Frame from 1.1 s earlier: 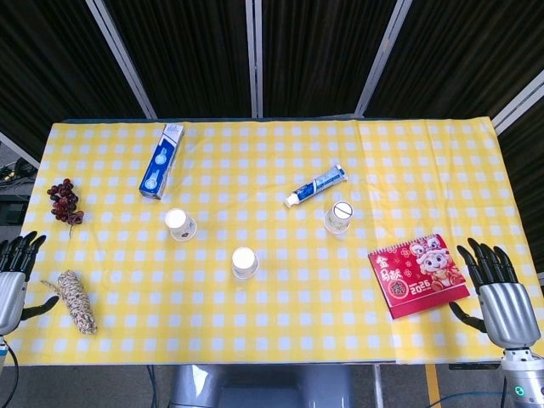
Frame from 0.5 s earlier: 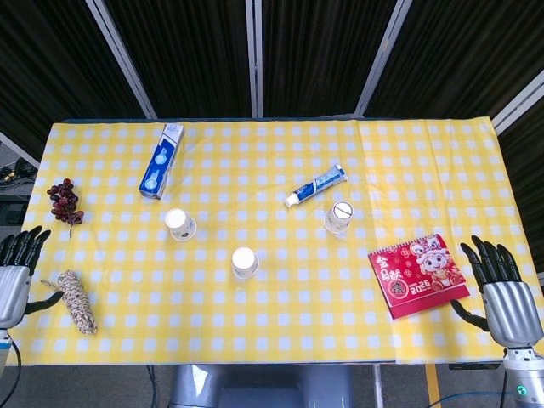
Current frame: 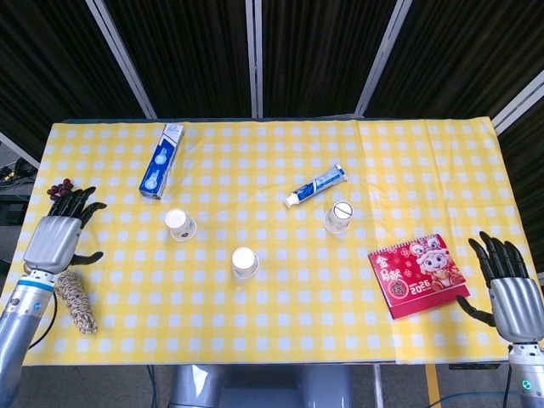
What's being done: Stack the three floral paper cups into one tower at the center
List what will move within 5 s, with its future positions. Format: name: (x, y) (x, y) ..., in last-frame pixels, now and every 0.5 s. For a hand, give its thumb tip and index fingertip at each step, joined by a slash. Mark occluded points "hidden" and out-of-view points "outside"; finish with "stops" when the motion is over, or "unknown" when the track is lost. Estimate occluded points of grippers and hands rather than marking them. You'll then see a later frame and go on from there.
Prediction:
white floral paper cup: (180, 224) (180, 224) (180, 224) (184, 223) (199, 225) (235, 241) (235, 250) (236, 256) (243, 261) stops
left robot hand: (103, 253)/(106, 206) (137, 239)/(147, 201) (162, 235)/(176, 196) (175, 226)/(185, 203) (188, 228)/(199, 205) (220, 246)/(236, 223) (222, 253)/(238, 231) (224, 258)/(241, 235) (212, 262)/(233, 212) (133, 275)/(135, 220) (98, 275)/(92, 218)
right robot hand: (457, 297)/(469, 239) (460, 295)/(475, 237) (466, 292)/(484, 235) (470, 290)/(490, 233) (471, 291)/(492, 233) (474, 290)/(496, 232) (475, 290)/(498, 232) (476, 290)/(501, 232) (475, 290)/(498, 233) (450, 277)/(461, 223) (389, 244)/(385, 202)

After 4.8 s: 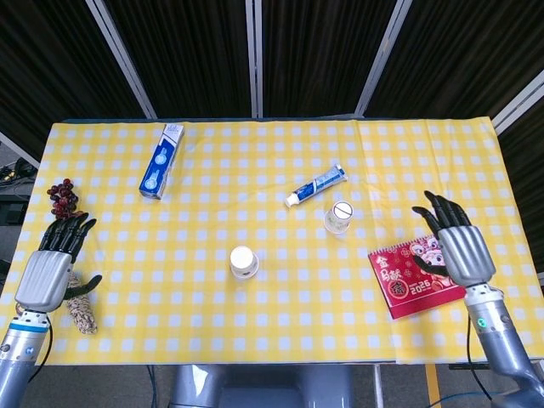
floral paper cup with black line: (338, 218) (338, 218) (338, 218) (338, 218) (337, 223) (310, 231) (273, 254) (256, 259) (250, 258) (245, 260) (243, 261)
left robot hand: (101, 276)/(96, 220) (93, 274)/(85, 216) stops
right robot hand: (414, 257)/(412, 208) (352, 226)/(344, 192) (347, 231)/(337, 195) (343, 230)/(336, 200) (339, 230)/(336, 208) (316, 240)/(309, 216) (281, 266)/(270, 240) (264, 270)/(252, 246) (258, 267)/(244, 241) (250, 265)/(230, 230) (261, 261)/(239, 220)

